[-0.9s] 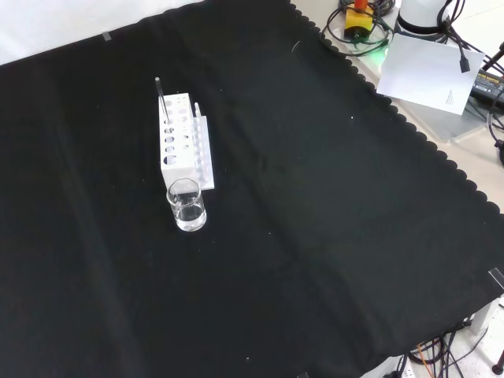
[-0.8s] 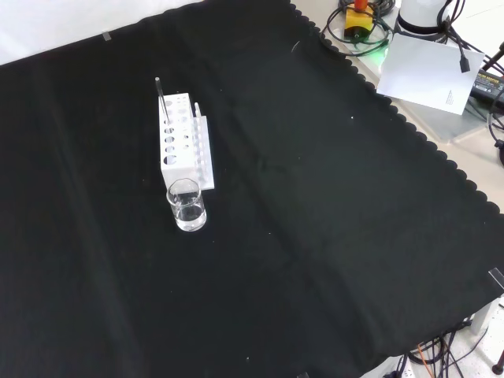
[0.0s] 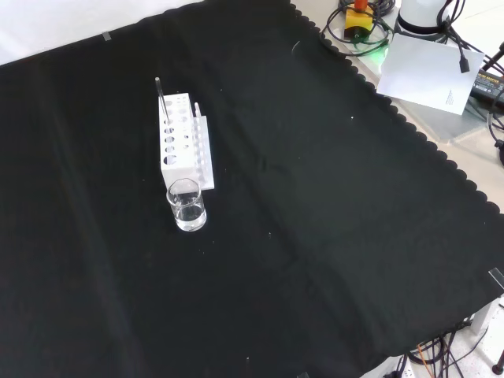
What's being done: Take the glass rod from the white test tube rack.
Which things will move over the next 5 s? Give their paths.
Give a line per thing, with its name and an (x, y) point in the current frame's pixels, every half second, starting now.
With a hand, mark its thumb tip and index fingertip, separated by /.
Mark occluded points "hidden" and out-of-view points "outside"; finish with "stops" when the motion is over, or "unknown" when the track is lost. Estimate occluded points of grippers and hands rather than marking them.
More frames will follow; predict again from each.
white robot hand: outside outside outside outside (194, 22)/(124, 4) (189, 31)/(120, 15) (180, 47)/(115, 33) (172, 63)/(109, 51) (174, 74)/(122, 68) (176, 84)/(135, 84) (173, 87)/(139, 89)

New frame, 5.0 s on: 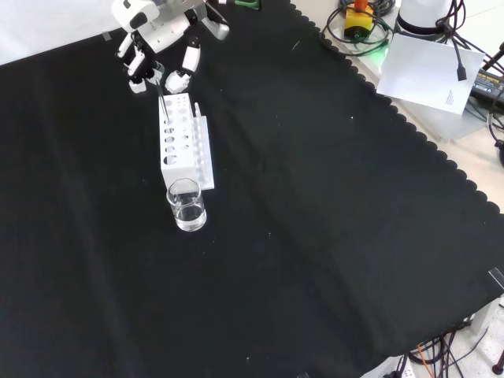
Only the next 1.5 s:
thin glass rod: (165, 113) (166, 113) (163, 104) (160, 91)
white robot hand: (173, 87)/(139, 89) (167, 91)/(152, 93) (165, 80)/(150, 79) (163, 63)/(147, 61)

